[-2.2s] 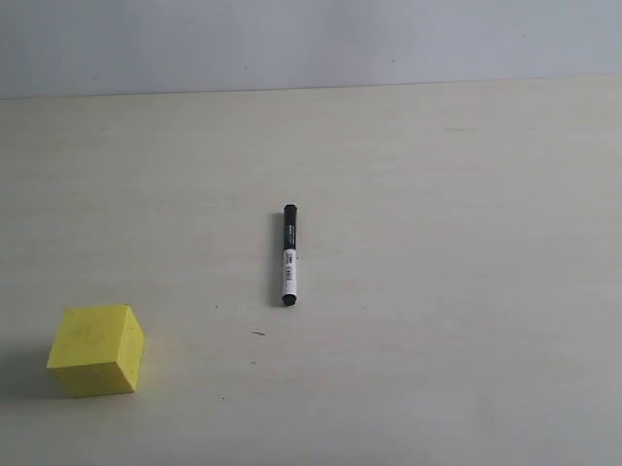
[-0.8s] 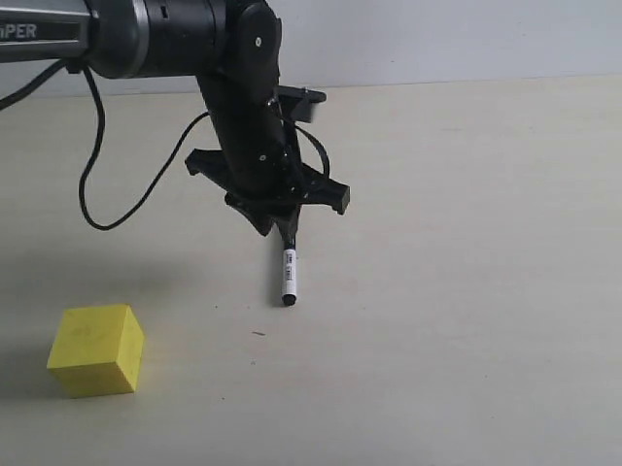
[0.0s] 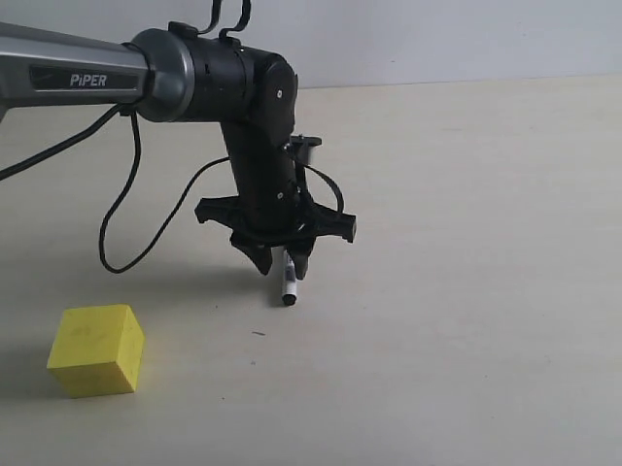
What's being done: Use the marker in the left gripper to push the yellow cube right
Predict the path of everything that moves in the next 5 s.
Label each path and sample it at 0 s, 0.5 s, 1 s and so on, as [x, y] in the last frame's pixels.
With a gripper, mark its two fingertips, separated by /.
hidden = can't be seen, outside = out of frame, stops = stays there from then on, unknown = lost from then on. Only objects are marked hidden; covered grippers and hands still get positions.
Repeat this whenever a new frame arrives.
black and white marker: [290, 255] [290, 255] [290, 255] [289, 255] [272, 215] [249, 155] [8, 298] [13, 322] [19, 355] [58, 349] [102, 341]
yellow cube: [97, 350] [97, 350] [97, 350] [97, 350] [97, 350] [97, 350] [97, 350] [109, 348] [125, 346] [175, 340] [222, 335]
robot's left gripper: [267, 270]/[304, 276] [272, 270]/[309, 276] [273, 271]/[310, 276] [270, 279]/[307, 284] [284, 260]/[301, 264] [86, 181]/[107, 190] outside outside outside [1, 345]/outside [42, 335]/[33, 356]

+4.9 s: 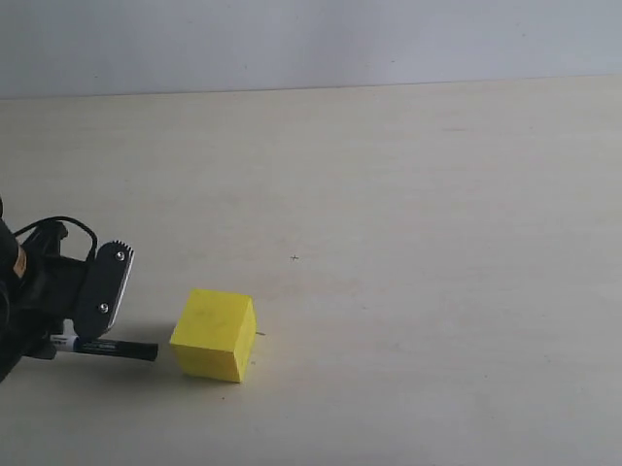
black and white marker: [88, 345] [140, 329] [148, 329] [159, 346] [168, 354] [168, 348] [185, 342] [202, 337] [258, 332] [264, 336] [282, 329]
yellow cube: [214, 335] [243, 337] [258, 338] [281, 341] [284, 342] [284, 342] [293, 343] [304, 344] [375, 344] [396, 348] [430, 350]
robot's left gripper: [52, 336]/[44, 356] [73, 334]/[64, 356] [141, 325]/[135, 346] [143, 333]/[137, 355] [136, 348]/[129, 370] [134, 343]/[128, 365] [148, 349]/[142, 372] [146, 340]/[143, 362] [183, 337]/[180, 359] [255, 335]/[252, 357] [270, 336]/[269, 358]

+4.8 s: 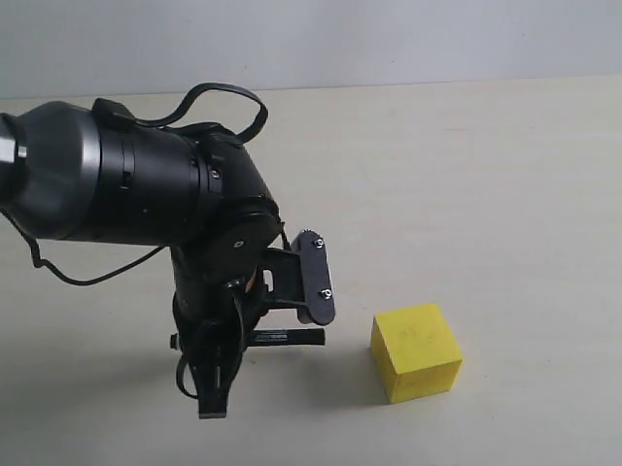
black and white marker: [248, 339] [333, 315] [330, 330] [327, 345] [361, 349] [357, 314] [301, 255] [287, 250] [281, 265] stops
yellow cube: [416, 352] [450, 347] [477, 353] [504, 359] [513, 356] stops
robot's left gripper: [216, 334]/[215, 355] [297, 312]/[299, 334] [305, 340]/[305, 362] [293, 339]/[295, 362] [366, 337]/[369, 359] [343, 345]/[347, 368] [268, 260]/[288, 264] [290, 277]/[309, 275] [280, 293]/[305, 290] [265, 277]/[316, 278] [270, 200]/[295, 205]

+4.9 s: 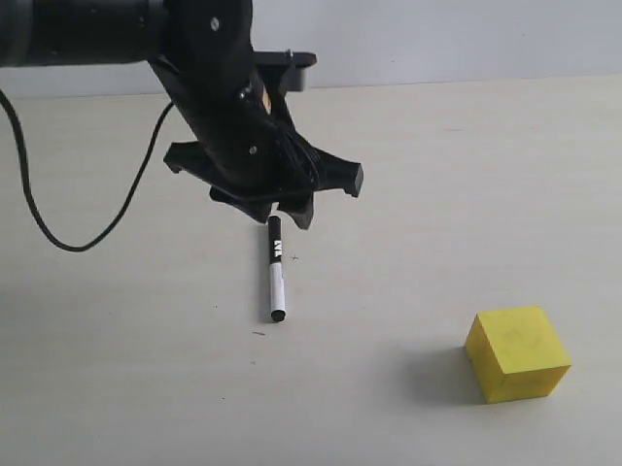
robot's left gripper: [265, 215]/[308, 223] [240, 135]/[241, 135] [14, 109]/[15, 109] outside outside outside outside outside stops

